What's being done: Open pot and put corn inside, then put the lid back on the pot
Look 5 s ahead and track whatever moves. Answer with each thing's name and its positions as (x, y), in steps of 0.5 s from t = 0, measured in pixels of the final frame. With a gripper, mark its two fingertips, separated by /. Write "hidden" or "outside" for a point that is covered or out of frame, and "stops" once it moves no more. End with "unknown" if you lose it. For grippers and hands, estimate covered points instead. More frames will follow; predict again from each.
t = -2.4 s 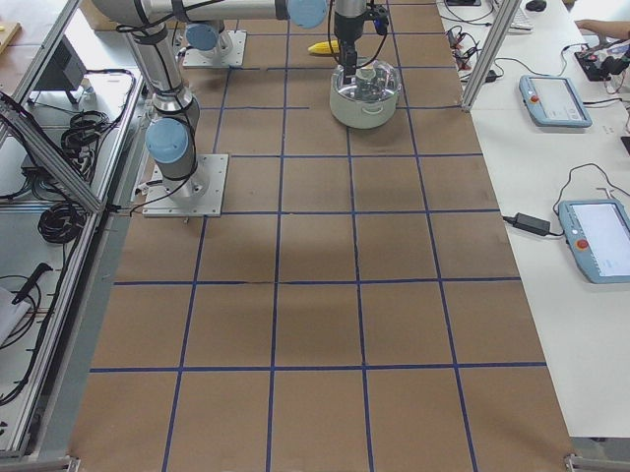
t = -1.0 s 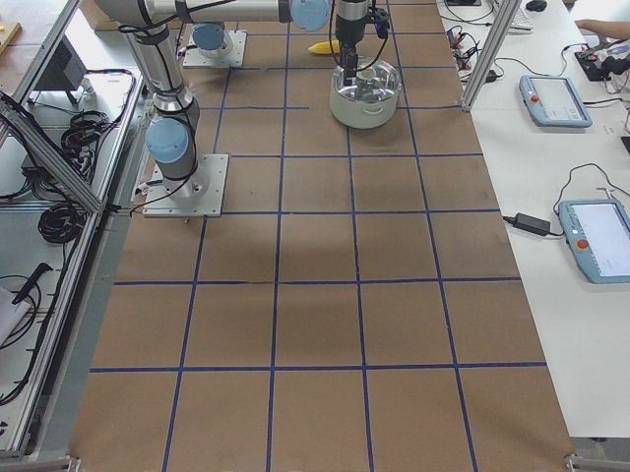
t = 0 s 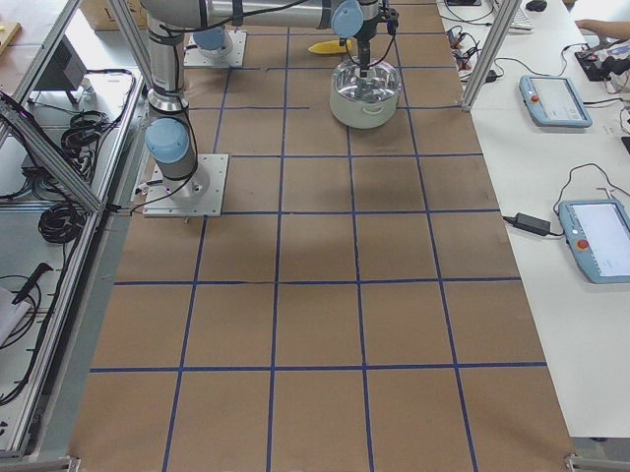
glass pot lid: (366, 80) (366, 80) (366, 80) (367, 77) (367, 73) (370, 73) (378, 79) (387, 86) (384, 95) stops
yellow corn cob: (327, 47) (327, 47) (327, 47) (328, 45) (330, 42) (331, 38) (330, 28) (329, 19) (340, 34) (351, 54) (359, 71)
left gripper: (343, 46)/(343, 39) (340, 49)/(340, 42) (338, 52)/(338, 46) (339, 50)/(339, 43) (341, 45)/(341, 40) (343, 40)/(343, 35) (343, 31)/(343, 26) (343, 22)/(343, 17) (355, 37)/(355, 32) (367, 56)/(366, 51) (374, 69)/(372, 64)
right gripper: (363, 78)/(363, 69) (364, 76)/(364, 68) (364, 75)/(364, 68) (365, 72)/(365, 66) (366, 68)/(366, 63) (369, 67)/(369, 62) (378, 73)/(378, 68) (388, 79)/(388, 73) (385, 89)/(385, 83) stops

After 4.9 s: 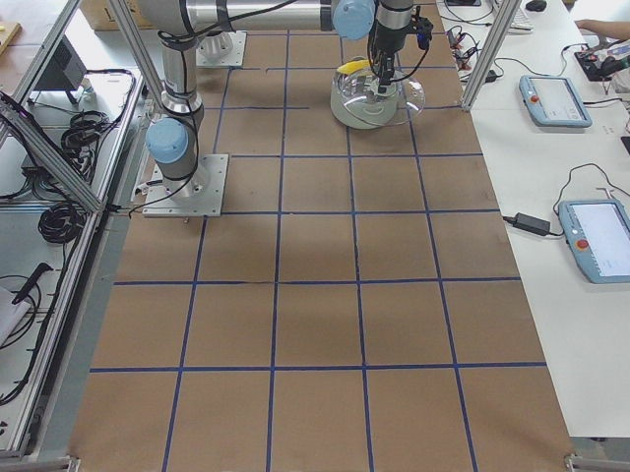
glass pot lid: (381, 98) (381, 98) (381, 96) (381, 90) (378, 84) (371, 81) (365, 78) stops
yellow corn cob: (357, 67) (363, 83) (367, 95) stops
right gripper: (382, 92)/(382, 87) (382, 92)/(382, 87) (382, 90)/(382, 84) (381, 83)/(381, 77) (378, 78)/(378, 72) (370, 76)/(370, 70) stops

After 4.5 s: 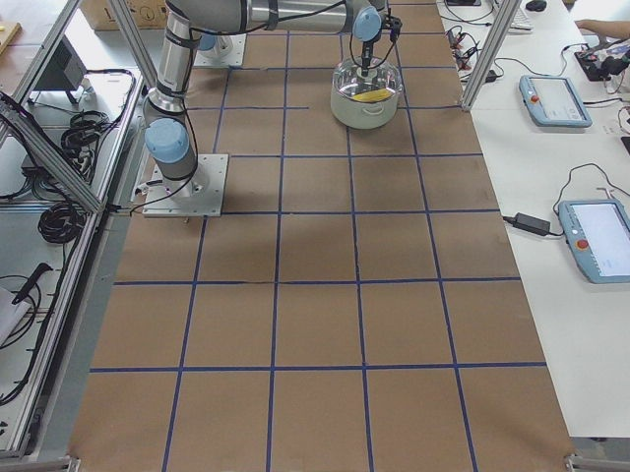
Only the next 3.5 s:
right gripper: (365, 76)/(365, 70) (365, 76)/(365, 70) (365, 76)/(365, 69) (365, 77)/(365, 68) (367, 80)/(367, 71) (362, 84)/(362, 74) (351, 87)/(351, 77) (349, 88)/(349, 78)

